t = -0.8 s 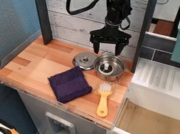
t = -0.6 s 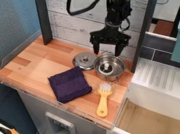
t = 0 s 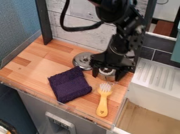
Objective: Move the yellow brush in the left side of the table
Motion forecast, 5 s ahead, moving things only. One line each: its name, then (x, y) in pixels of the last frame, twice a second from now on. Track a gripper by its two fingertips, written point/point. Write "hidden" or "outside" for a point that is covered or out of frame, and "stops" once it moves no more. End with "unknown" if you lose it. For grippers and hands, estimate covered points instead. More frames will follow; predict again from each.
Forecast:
yellow brush: (104, 100) (104, 100) (104, 100) (104, 100) (102, 100) (96, 99) (87, 92) (74, 74) (61, 55) (56, 51) (54, 50)
black robot gripper: (95, 77)/(117, 81) (95, 93)/(117, 96) (93, 101)/(114, 104) (93, 105)/(111, 108) (97, 104)/(106, 105) (91, 103)/(101, 103) (83, 95)/(92, 94) (72, 77)/(79, 75) (61, 60)/(66, 56) (55, 54)/(59, 51) (54, 50)/(57, 47)

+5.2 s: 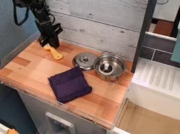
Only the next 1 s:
black robot gripper: (55, 48)/(58, 46) (58, 48)/(63, 44) (57, 48)/(67, 41)

